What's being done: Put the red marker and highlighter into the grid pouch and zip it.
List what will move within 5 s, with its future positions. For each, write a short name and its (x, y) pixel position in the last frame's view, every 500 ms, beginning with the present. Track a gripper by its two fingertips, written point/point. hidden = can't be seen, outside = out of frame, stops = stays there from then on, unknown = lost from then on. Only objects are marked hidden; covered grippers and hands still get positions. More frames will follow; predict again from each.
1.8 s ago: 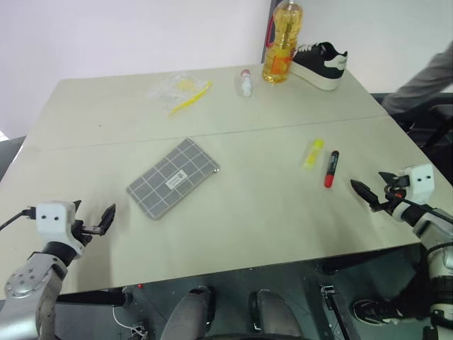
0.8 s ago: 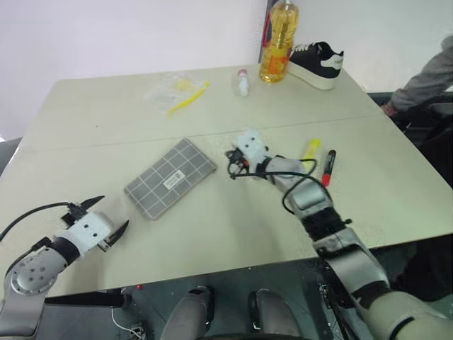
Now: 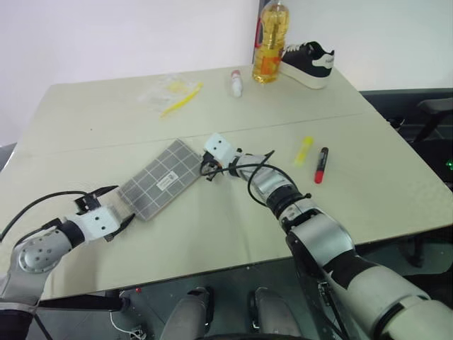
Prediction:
gray grid zipper pouch: (162, 180) (158, 182) (161, 178) (179, 170) (201, 160) (212, 160) (225, 159) (228, 155) (226, 151) (223, 148) (223, 148)
left gripper: (119, 186)/(135, 214) (134, 189)/(141, 214) (142, 192)/(142, 202) (160, 186)/(160, 191) (182, 177)/(181, 180) (190, 174)/(191, 177) (201, 170)/(202, 174) (205, 167)/(206, 170) (201, 166)/(203, 170) stops
right gripper: (203, 174)/(202, 159) (201, 176)/(200, 161) (208, 171)/(209, 156) (219, 163)/(227, 148) (231, 155)/(248, 139) (226, 162)/(236, 152) (216, 173)/(219, 170) (230, 174)/(236, 171) (264, 164)/(275, 160) (298, 154)/(314, 149) (299, 152)/(311, 150)

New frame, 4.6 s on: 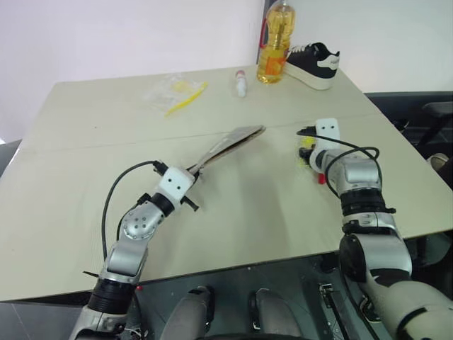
gray grid zipper pouch: (223, 148) (223, 148) (220, 146) (218, 144) (218, 143) (224, 149) (231, 168) (235, 172) (236, 163) stops
yellow highlighter: (306, 152) (306, 152) (296, 148) (286, 143) (269, 141) (260, 149) (254, 170) (250, 173) (250, 161) stops
black marker with red cap: (326, 166) (326, 166) (326, 166) (326, 166) (326, 166) (326, 166) (326, 166) (326, 166) (326, 166) (324, 164) (287, 167)
left gripper: (199, 165)/(200, 169) (199, 165)/(200, 169) (195, 163)/(197, 168) (192, 161)/(194, 166) (193, 161)/(195, 165) (197, 165)/(199, 169) (204, 180)/(205, 184) (207, 183)/(207, 187) (206, 174)/(207, 178) stops
right gripper: (299, 152)/(313, 149) (299, 152)/(311, 150) (293, 153)/(304, 147) (288, 153)/(297, 144) (274, 154)/(282, 144) (265, 161)/(272, 151) (260, 178)/(263, 167) (277, 178)/(285, 163) (313, 164)/(333, 145) (320, 170)/(330, 162) (293, 175)/(298, 167)

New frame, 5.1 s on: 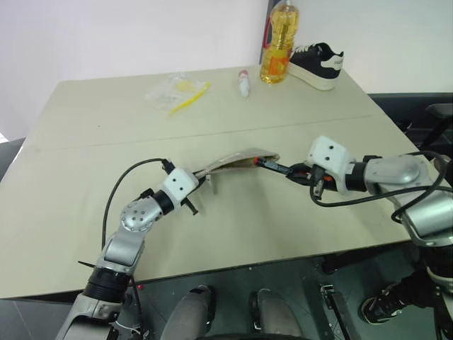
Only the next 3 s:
gray grid zipper pouch: (236, 162) (244, 170) (248, 171) (243, 138) (243, 136) (238, 146) (234, 152)
black marker with red cap: (278, 169) (267, 171) (256, 173) hidden hidden hidden hidden
left gripper: (205, 172)/(206, 176) (214, 178)/(215, 182) (220, 178)/(221, 182) (218, 155)/(220, 158) (217, 150)/(219, 153) (214, 154)/(215, 156) (209, 159)/(210, 161)
right gripper: (285, 176)/(290, 167) (272, 176)/(273, 168) (253, 179)/(254, 166) (240, 170)/(248, 152) (240, 155)/(248, 142) (257, 140)/(261, 135) (276, 133)/(278, 130)

